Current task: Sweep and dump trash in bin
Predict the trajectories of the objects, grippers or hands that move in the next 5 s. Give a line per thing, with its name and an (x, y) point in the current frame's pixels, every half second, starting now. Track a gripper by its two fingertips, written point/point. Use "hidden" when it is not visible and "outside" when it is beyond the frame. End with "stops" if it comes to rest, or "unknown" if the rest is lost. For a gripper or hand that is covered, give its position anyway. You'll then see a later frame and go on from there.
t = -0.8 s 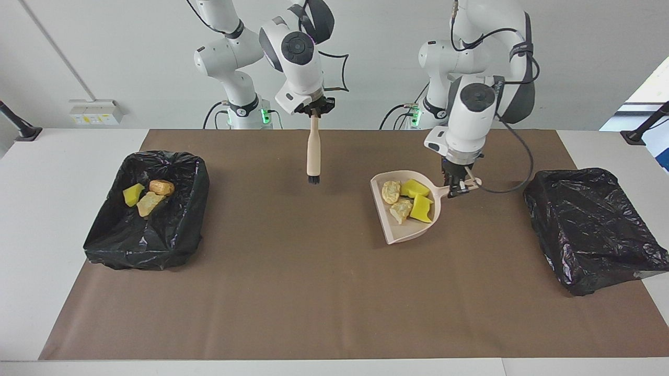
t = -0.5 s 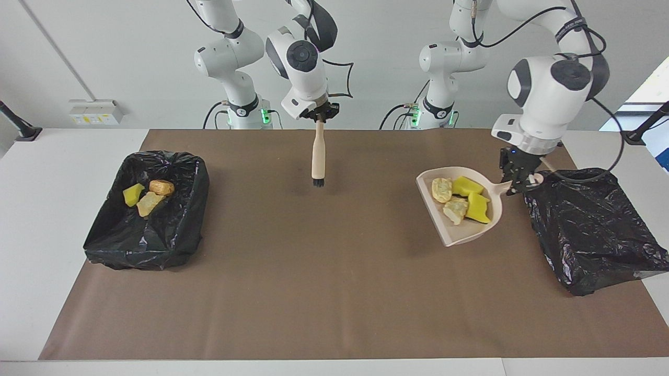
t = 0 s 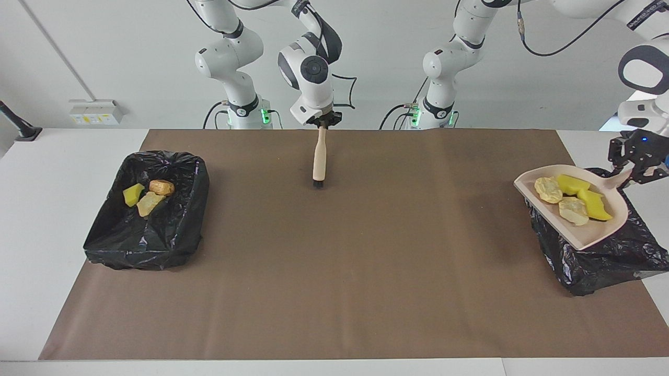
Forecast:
pale pink dustpan: (576, 204) (612, 206) (638, 206) (655, 198) (665, 186) (642, 188) (613, 198) (532, 214) (437, 231) (367, 244) (354, 254)
golden pastry piece: (548, 189) (583, 191) (603, 191) (589, 197) (576, 203) (576, 203) hidden (576, 203) stops
pale pastry piece: (573, 210) (608, 212) (626, 213) (613, 215) (603, 217) (603, 217) hidden (603, 217) stops
yellow sponge piece: (572, 184) (610, 185) (634, 186) (614, 191) (594, 195) (594, 195) hidden (594, 195) stops
notched yellow sponge piece: (595, 206) (633, 208) (653, 210) (636, 220) (624, 228) stops
robot's left gripper: (615, 178)/(625, 186) outside outside outside outside outside (642, 164)/(653, 174) (521, 183)/(530, 190) (401, 196)/(410, 200) (351, 211)/(361, 212) (336, 226)/(346, 225)
robot's right gripper: (320, 127)/(327, 127) (327, 125)/(333, 125) (323, 127)/(330, 127) (325, 129)/(331, 130) (321, 128)/(340, 129) (312, 123)/(338, 123) (285, 120)/(314, 119) (235, 123)/(268, 122) (187, 120)/(222, 120) (166, 118)/(202, 119) (155, 123)/(191, 126)

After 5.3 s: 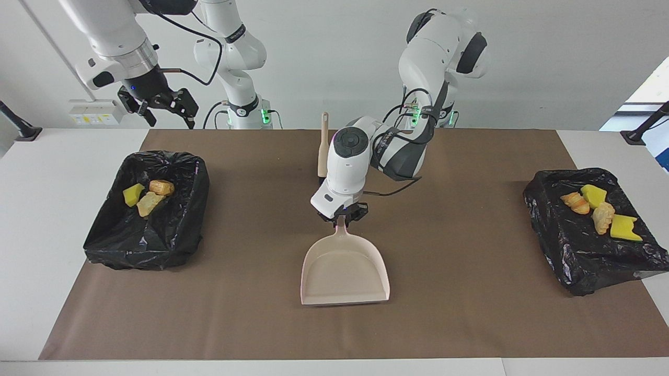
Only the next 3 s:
robot's left gripper: (333, 224)/(344, 224) (329, 221)/(360, 223) (384, 201)/(417, 206) (456, 168)/(494, 174) (490, 141)/(530, 146) (499, 137)/(538, 141) (511, 135)/(551, 138)

